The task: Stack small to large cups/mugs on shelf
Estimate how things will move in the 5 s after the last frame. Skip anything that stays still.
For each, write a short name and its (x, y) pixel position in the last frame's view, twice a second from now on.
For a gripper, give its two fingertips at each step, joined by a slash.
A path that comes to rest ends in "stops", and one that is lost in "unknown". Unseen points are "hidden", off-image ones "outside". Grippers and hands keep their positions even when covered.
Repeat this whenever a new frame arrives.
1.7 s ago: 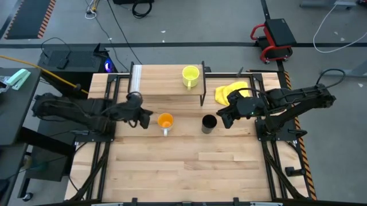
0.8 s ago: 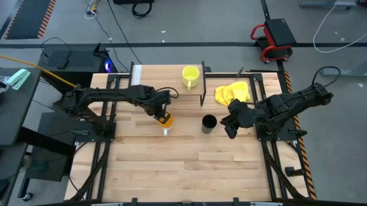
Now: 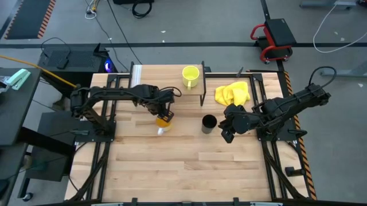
white mug with orange interior: (164, 123) (164, 123) (163, 123) (163, 123) (163, 123) (164, 124) (167, 130) (169, 132) (170, 131) (172, 130) (171, 118)
robot's left gripper: (160, 114)/(163, 116) (160, 114)/(163, 116) (161, 112)/(164, 114) (156, 114)/(159, 116) (158, 115)/(162, 117) (158, 117)/(161, 120) (162, 123)/(163, 124) (162, 128)/(164, 129) (165, 130)/(165, 130) (166, 125)/(166, 125) (164, 112)/(165, 112)

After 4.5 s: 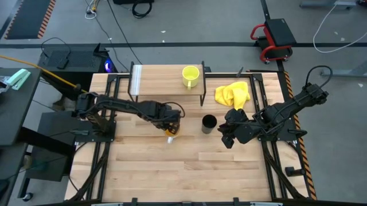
white mug with orange interior: (172, 130) (171, 118) (167, 92) (166, 84) (165, 80) (164, 78) (164, 78) (164, 78) (166, 78) stops
robot's left gripper: (166, 125)/(166, 125) (164, 112)/(165, 112) (158, 87)/(158, 87) (154, 77)/(155, 77) (157, 74)/(158, 74) (157, 74)/(157, 74) (155, 75)/(155, 75) (157, 74)/(157, 75) (158, 74)/(159, 74) (159, 72)/(162, 73) (157, 71)/(161, 71)

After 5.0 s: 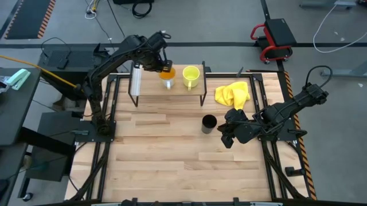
dark gray cup: (209, 124) (209, 124) (209, 124) (209, 124) (209, 124) (209, 124) (209, 124) (209, 124) (208, 124) (204, 127) (199, 128)
robot's left gripper: (157, 71)/(161, 71) (150, 75)/(154, 76) (153, 87)/(157, 89) (155, 111)/(158, 114) (137, 119)/(141, 120) (147, 125)/(149, 126) stops
robot's right gripper: (218, 130)/(219, 128) (218, 130)/(219, 128) (218, 131)/(219, 129) (218, 133)/(219, 131) (218, 133)/(219, 131) (218, 121)/(220, 119) (223, 117)/(225, 116) (220, 122)/(221, 122) (215, 117)/(215, 117) (207, 123)/(207, 123) (199, 120)/(200, 120)

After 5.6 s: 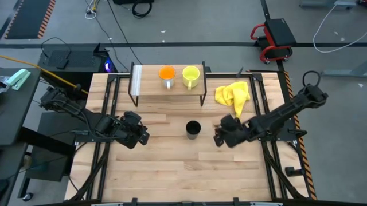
dark gray cup: (193, 130) (193, 130) (193, 130) (188, 131) (175, 132) (161, 134) (159, 134) stops
robot's right gripper: (215, 129)/(215, 129) (212, 133)/(213, 133) (204, 129)/(205, 129) (198, 130)/(198, 130) (181, 133)/(181, 133) (169, 134)/(169, 133) (168, 137)/(168, 137) (168, 132)/(168, 132) (165, 131)/(165, 131) (175, 134)/(175, 134) (178, 130)/(178, 129)

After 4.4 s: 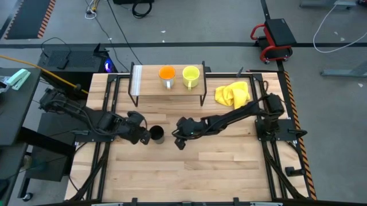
robot's left gripper: (147, 130)/(150, 132) (149, 124)/(151, 126) (150, 127)/(153, 129) (150, 127)/(153, 130) (152, 129)/(155, 131) (152, 131)/(155, 132) (153, 129)/(155, 130) (152, 124)/(152, 124) (152, 126)/(155, 129) (153, 128)/(156, 130) (155, 128)/(156, 129)
robot's right gripper: (173, 135)/(174, 135) (177, 130)/(178, 130) (179, 131)/(180, 130) stops

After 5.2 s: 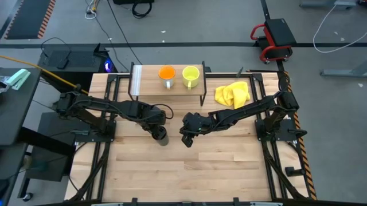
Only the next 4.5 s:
dark gray cup: (161, 136) (157, 123) (153, 103) (147, 83) (144, 77) (142, 76) (143, 77) stops
robot's left gripper: (156, 129)/(156, 129) (155, 121)/(155, 121) (146, 98)/(146, 98) (138, 76)/(138, 76) (136, 71)/(136, 71) (135, 69)/(135, 69) (136, 70)/(136, 70) (137, 70)/(137, 70) (135, 69)/(138, 70) (134, 69)/(139, 71)
robot's right gripper: (180, 132)/(181, 131) (183, 133)/(184, 132) (189, 133)/(190, 132) (194, 138)/(195, 136) (194, 135)/(194, 134) stops

